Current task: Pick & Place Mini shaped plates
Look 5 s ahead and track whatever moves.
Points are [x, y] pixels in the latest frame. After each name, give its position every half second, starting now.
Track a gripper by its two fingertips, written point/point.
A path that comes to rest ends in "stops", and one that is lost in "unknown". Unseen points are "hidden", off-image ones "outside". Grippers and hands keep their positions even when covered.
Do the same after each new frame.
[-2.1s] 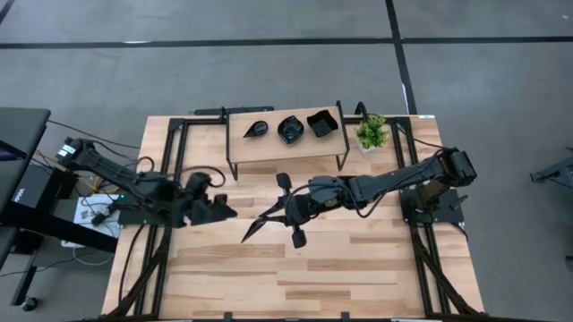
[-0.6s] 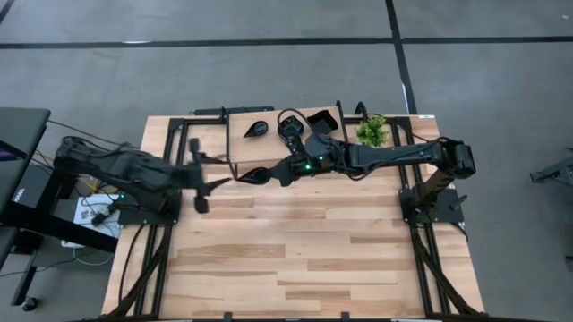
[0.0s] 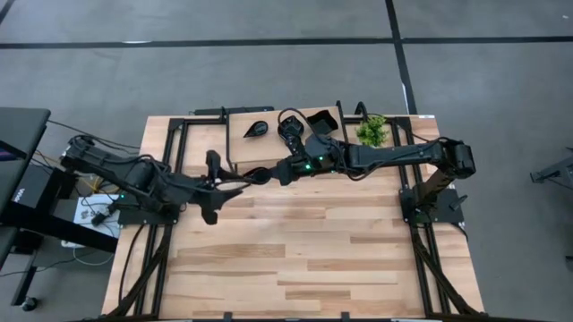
black teardrop mini plate: [256, 176] [255, 174] [255, 175] [255, 175] [255, 175] [255, 175] [255, 175] [254, 174] [254, 174] [251, 171] [248, 168]
robot's left gripper: [244, 177]/[243, 190] [255, 184]/[251, 194] [249, 175]/[248, 186] [253, 180]/[251, 191] [254, 176]/[252, 186] [253, 179]/[252, 184] [253, 180]/[253, 182] stops

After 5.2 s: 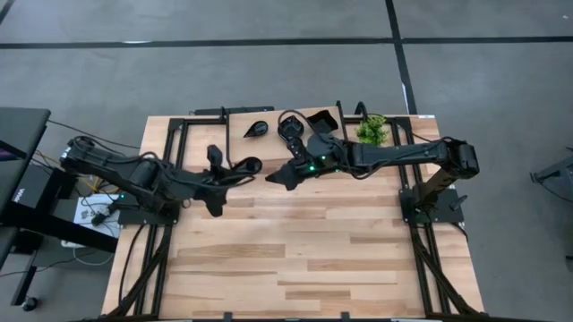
black teardrop mini plate: [247, 166] [239, 160] [246, 153] [249, 144] [251, 136] [253, 127] stops
robot's left gripper: [247, 175]/[247, 175] [239, 168]/[239, 169] [245, 161]/[245, 161] [260, 122]/[260, 122] [261, 126]/[261, 126] [259, 131]/[259, 131] [259, 131]/[259, 131] [259, 131]/[259, 131] [258, 128]/[259, 132] [253, 121]/[254, 125] [230, 136]/[231, 140]
robot's right gripper: [265, 179]/[268, 177] [266, 181]/[269, 178] [294, 175]/[296, 169] [335, 149]/[340, 144] [335, 136]/[341, 130] [332, 136]/[338, 131] [332, 136]/[338, 131] [332, 136]/[338, 131] [332, 136]/[338, 131] [330, 135]/[336, 130] [317, 157]/[321, 151]

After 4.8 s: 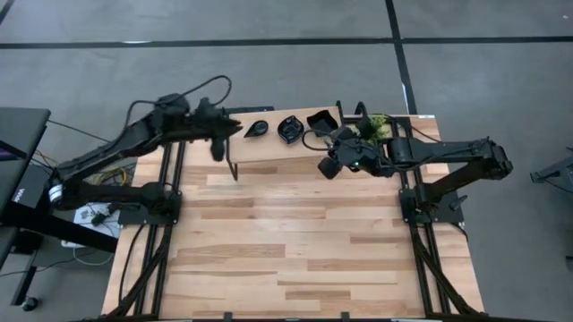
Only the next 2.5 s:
robot's left gripper: [242, 123]/[243, 127] [213, 153]/[213, 156] [209, 164]/[210, 167] [220, 171]/[221, 174] stops
robot's right gripper: [326, 140]/[331, 134] [317, 162]/[320, 155] [345, 185]/[345, 179] [357, 191]/[357, 185] [358, 189]/[358, 183] [359, 197]/[358, 190]

